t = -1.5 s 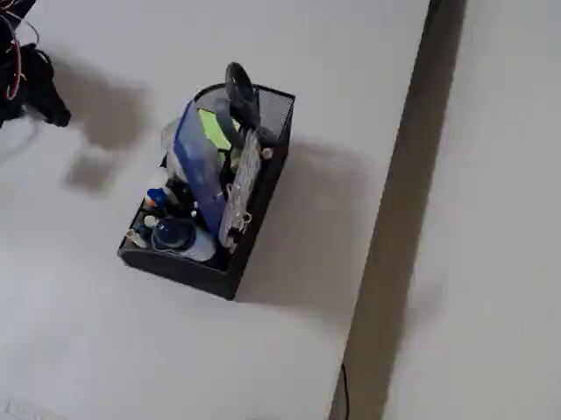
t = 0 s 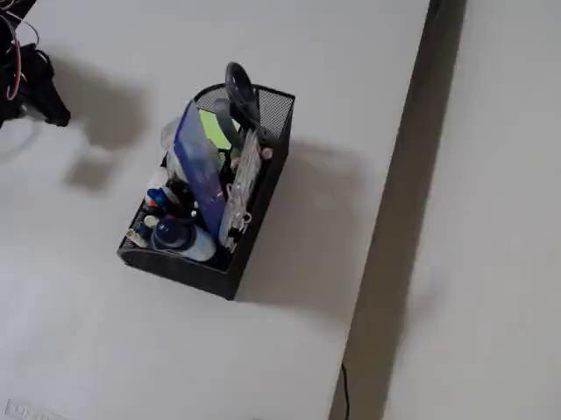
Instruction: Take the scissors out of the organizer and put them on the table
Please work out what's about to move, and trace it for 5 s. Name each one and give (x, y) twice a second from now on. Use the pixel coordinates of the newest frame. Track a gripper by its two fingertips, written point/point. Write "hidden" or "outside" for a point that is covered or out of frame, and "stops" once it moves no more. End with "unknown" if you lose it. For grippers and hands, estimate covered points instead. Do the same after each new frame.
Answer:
gray-handled scissors: (238, 114) (238, 114) (238, 114) (238, 114) (238, 114) (243, 118) (231, 113) (154, 68) (77, 23) (81, 53) (84, 83)
black robot gripper: (62, 125)/(69, 117) (76, 119)/(85, 110) (90, 113)/(100, 102) (151, 113)/(167, 89) (212, 114)/(234, 76) (224, 122)/(238, 98) (217, 117)/(224, 106) (133, 64)/(140, 54) (49, 11)/(56, 3) (54, 60)/(62, 50) (60, 109)/(68, 97)

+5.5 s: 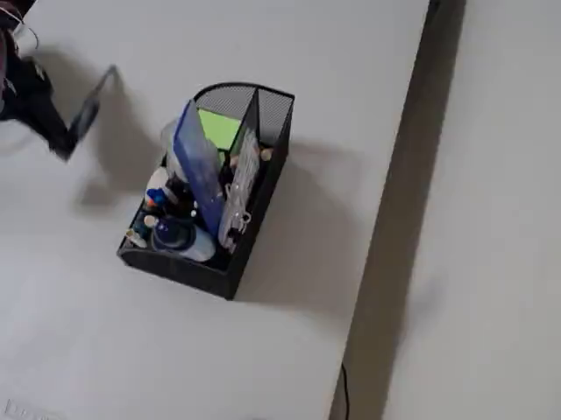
gray-handled scissors: (88, 114) (99, 128) (111, 143) stops
black robot gripper: (65, 158)/(74, 144) (68, 143)/(75, 132) (70, 128)/(77, 120) (77, 119)/(82, 111) (82, 113)/(88, 105) stops

